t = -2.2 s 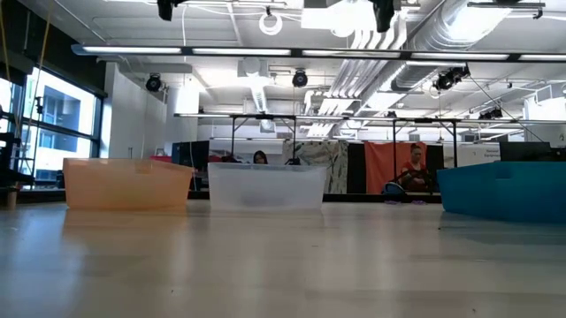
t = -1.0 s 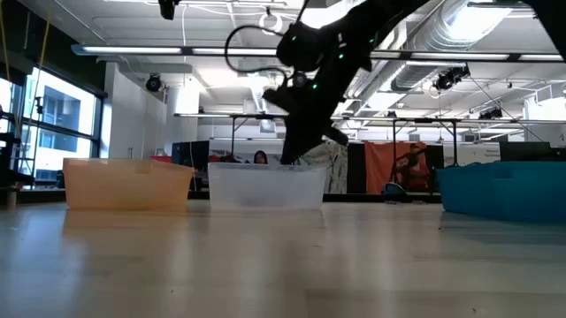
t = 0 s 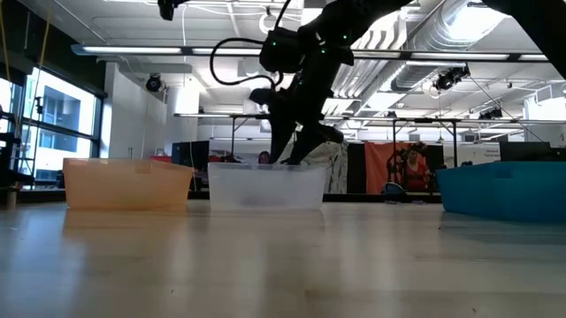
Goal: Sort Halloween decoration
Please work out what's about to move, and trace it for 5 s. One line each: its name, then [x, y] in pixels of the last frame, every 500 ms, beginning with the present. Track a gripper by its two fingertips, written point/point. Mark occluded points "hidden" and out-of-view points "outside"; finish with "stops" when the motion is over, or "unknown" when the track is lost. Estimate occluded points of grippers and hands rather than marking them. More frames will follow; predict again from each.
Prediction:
small purple Halloween decoration: [393, 202] [393, 202] [393, 202] [393, 202] [393, 202] [393, 202] [395, 202] [374, 149] [324, 79] [304, 74] [291, 121]
robot's left gripper: outside [204, 65]/[205, 53] [216, 54]/[218, 39] [235, 58]/[240, 44] [254, 52]/[261, 40] [250, 65]/[257, 55] [250, 65]/[257, 55] [230, 25]/[236, 15] [231, 32]/[235, 21] [234, 26]/[236, 11] [235, 10]/outside
robot's right gripper: [273, 163]/[288, 169] [255, 128]/[266, 136] [323, 109]/[331, 112] [384, 150]/[396, 152] [393, 195]/[405, 196] [390, 200]/[399, 201] [397, 208]/[399, 208] [373, 154]/[373, 154] [320, 77]/[320, 77] [305, 67]/[305, 67] [289, 124]/[289, 124]

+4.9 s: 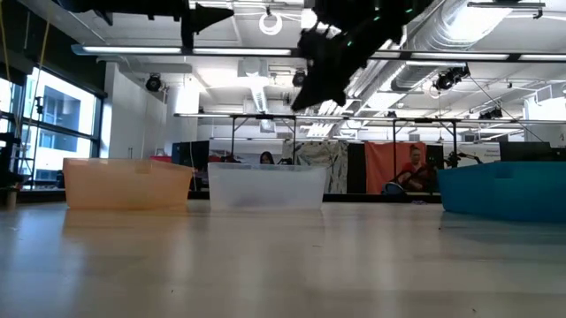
small purple Halloween decoration: [294, 109] [279, 169] [272, 195] [271, 198] stops
small purple Halloween decoration: [418, 202] [418, 202] [418, 202] [418, 202] [418, 202] [418, 202] [418, 202] [418, 202] [418, 202] [418, 202] [406, 182]
robot's left gripper: [235, 14]/outside [234, 1]/outside [234, 1]/outside [234, 1]/outside [235, 9]/outside [235, 13]/outside [235, 20]/[237, 4] [235, 22]/[237, 6] [235, 23]/[237, 7] [235, 29]/[236, 13] [234, 31]/[236, 14]
robot's right gripper: [293, 104]/[293, 104] [272, 179]/[272, 179] [275, 186]/[275, 186] [262, 146]/[270, 156] [322, 51]/[324, 63] [345, 6]/[345, 18] [344, 57]/[349, 66] [390, 162]/[401, 162] [412, 194]/[423, 193] [415, 205]/[426, 204] [415, 200]/[415, 200]

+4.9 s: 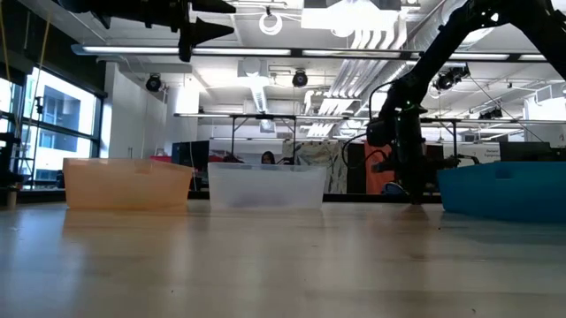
small purple Halloween decoration: [417, 202] [362, 101] [321, 24] [299, 26] [279, 117] [268, 186] [258, 200] stops
robot's left gripper: [234, 30]/[236, 13] [230, 21]/[231, 4] [230, 22]/[231, 5] [230, 21]/[231, 5] [222, 6]/outside [221, 5]/outside [221, 5]/outside [221, 5]/outside [224, 0]/outside outside outside
robot's right gripper: [416, 204]/[417, 204] [374, 139]/[374, 139] [318, 1]/[318, 1] [309, 2]/[309, 2] [282, 114]/[282, 114] [270, 188]/[270, 188] [269, 185]/[274, 187] [276, 125]/[284, 135] [345, 70]/[346, 73] outside outside

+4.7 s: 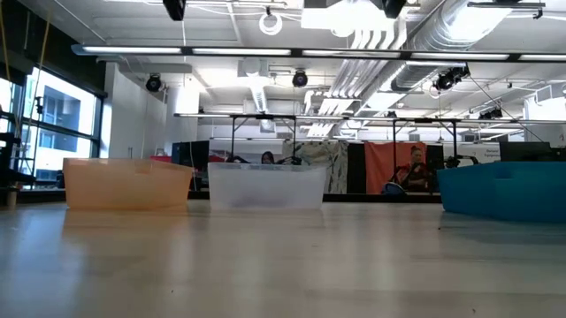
robot's left gripper: outside outside outside outside [144, 14]/[144, 14] [148, 56]/[148, 56] [148, 58]/[148, 58] [148, 58]/[148, 58] [142, 52]/[142, 52] [137, 66]/[137, 66] [137, 66]/[137, 66]
robot's right gripper: outside outside outside outside outside outside [424, 34]/[424, 34] [425, 88]/[425, 88] [436, 107]/[436, 107] [439, 67]/[439, 67] [438, 74]/[438, 74]

